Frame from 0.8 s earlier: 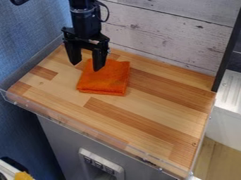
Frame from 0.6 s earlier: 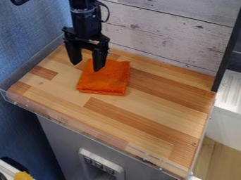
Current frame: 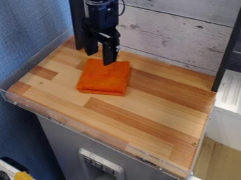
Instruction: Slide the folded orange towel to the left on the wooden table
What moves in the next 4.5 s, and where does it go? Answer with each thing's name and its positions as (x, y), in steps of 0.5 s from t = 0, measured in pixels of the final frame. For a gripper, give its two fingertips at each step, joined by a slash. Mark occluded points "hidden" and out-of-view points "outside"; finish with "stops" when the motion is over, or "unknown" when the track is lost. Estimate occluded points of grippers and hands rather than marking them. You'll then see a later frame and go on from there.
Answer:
folded orange towel: (105, 77) (105, 77) (105, 77) (105, 77) (105, 77) (105, 77) (104, 77) (90, 74) (83, 73) (77, 72)
black robot gripper: (92, 54)/(108, 64) (103, 63)/(108, 66) (108, 71)/(110, 73) (108, 76)/(109, 78) (105, 79)/(106, 81) (104, 82)/(105, 84) (104, 83)/(106, 85) (91, 81)/(94, 82) (84, 79)/(87, 81) (78, 78)/(81, 79)

